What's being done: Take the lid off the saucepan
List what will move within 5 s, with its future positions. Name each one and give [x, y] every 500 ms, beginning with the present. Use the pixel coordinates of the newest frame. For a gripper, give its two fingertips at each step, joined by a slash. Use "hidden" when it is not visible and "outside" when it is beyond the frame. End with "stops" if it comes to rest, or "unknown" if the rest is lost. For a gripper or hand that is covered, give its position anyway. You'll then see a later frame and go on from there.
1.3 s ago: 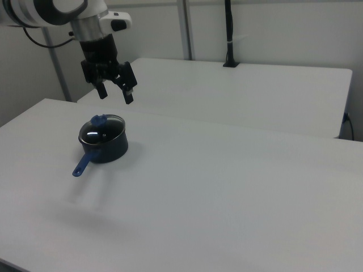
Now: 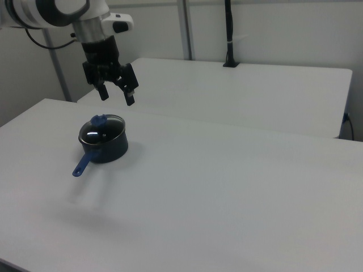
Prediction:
glass lid with blue knob: [102, 129] [102, 129] [102, 129] [102, 129] [102, 129] [103, 126] [111, 137] [124, 160] [138, 184] [141, 190] [142, 194]
gripper: [131, 104]/[107, 100] [126, 106]/[104, 98] [97, 109]/[90, 95] [97, 124]/[98, 108] [98, 132]/[99, 116] [101, 130]/[101, 120] [103, 117]/[102, 107] [116, 128]/[107, 124] [145, 180]/[133, 175] [147, 191]/[132, 186] [149, 146]/[131, 139]

